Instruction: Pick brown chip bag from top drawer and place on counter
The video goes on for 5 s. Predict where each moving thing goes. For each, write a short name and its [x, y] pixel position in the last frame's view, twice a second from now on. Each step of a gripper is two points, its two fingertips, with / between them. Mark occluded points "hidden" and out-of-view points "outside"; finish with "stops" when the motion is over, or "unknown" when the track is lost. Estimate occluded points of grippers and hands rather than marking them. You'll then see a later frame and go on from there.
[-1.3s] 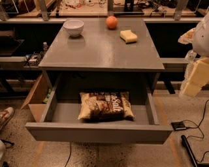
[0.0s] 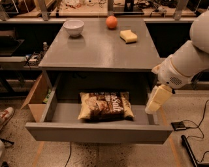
brown chip bag: [105, 106] [105, 106] [105, 106] [105, 106] [105, 106] [105, 106] [106, 105] [108, 105] [113, 98] [120, 90] [125, 81]
robot gripper: [149, 112]/[153, 71] [139, 112]/[145, 74] [130, 112]/[136, 78] [120, 112]/[128, 81] [112, 112]/[121, 86] [108, 113]/[117, 89] [109, 110]/[116, 93] [112, 106]/[116, 96] [120, 98]/[123, 92] [128, 91]/[131, 85] [133, 83]/[136, 77]

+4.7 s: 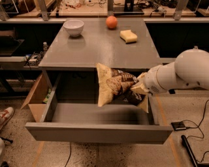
brown chip bag: [122, 87] [127, 76] [127, 64] [124, 54] [118, 49] [113, 46] [109, 45] [107, 44] [107, 44] [108, 42] [109, 40]
robot gripper: [130, 89]/[133, 83] [135, 78]/[138, 72] [135, 65]/[138, 59] [131, 55]/[135, 49] [126, 48]/[129, 42] [119, 46]/[122, 40] [115, 45]/[118, 39] [113, 44]/[117, 38] [113, 44]/[117, 37] [114, 52]/[120, 28] [118, 56]/[128, 17]

